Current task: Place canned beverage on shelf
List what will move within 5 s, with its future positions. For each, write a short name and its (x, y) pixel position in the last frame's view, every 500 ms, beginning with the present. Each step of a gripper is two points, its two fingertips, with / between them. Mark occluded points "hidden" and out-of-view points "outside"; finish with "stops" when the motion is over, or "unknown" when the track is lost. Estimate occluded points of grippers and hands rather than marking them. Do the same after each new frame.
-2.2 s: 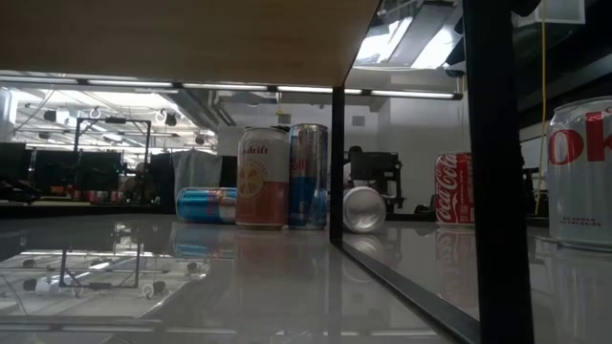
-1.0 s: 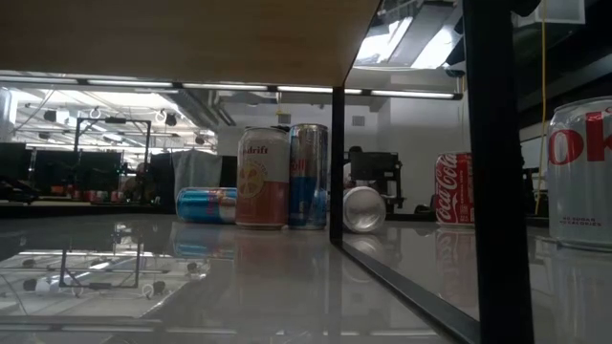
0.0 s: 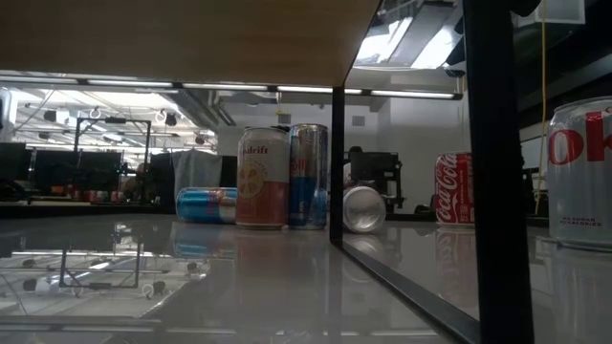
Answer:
white and orange Spindrift can: (263, 179) (263, 179) (263, 179) (263, 179) (262, 179) (256, 179) (256, 179) (245, 160) (214, 122) hidden hidden
left gripper: outside outside (290, 93)/(279, 86) (274, 124)/(270, 116) (255, 128)/(277, 140) (247, 147)/(271, 149) (246, 149)/(269, 150) (239, 132)/(256, 133) (211, 92)/(225, 94) outside outside

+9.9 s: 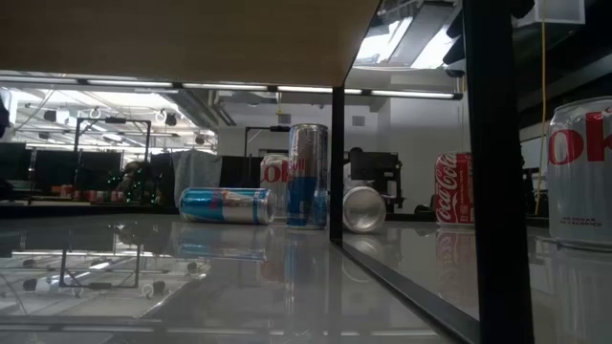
silver Diet Coke can: (276, 187) (276, 187) (276, 187) (276, 187) (276, 187) (276, 187) (272, 180) (276, 117) hidden hidden hidden
left gripper: outside (302, 129)/(286, 131) (302, 145)/(284, 148) (298, 158)/(278, 161) (294, 167)/(273, 166) (289, 170)/(271, 168) (281, 163)/(266, 160) (284, 93)/(268, 93) outside outside outside

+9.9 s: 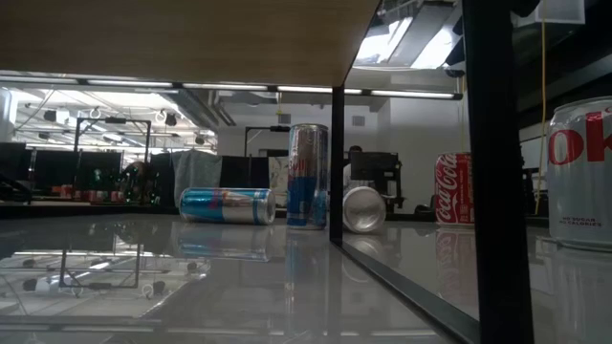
silver Diet Coke can: (589, 174) (589, 174) (589, 174) (589, 174) (589, 174) (587, 175) (585, 175) (565, 176) (459, 171) (404, 165) (346, 159)
right gripper: outside (524, 88)/(559, 63) (536, 84)/(576, 61) (553, 84)/(600, 62) (559, 99)/(610, 80) (565, 132)/(610, 122) (568, 143)/(604, 136) (550, 149)/(564, 148) (458, 149)/(454, 149) (407, 148)/(400, 149) (349, 141)/(344, 141)

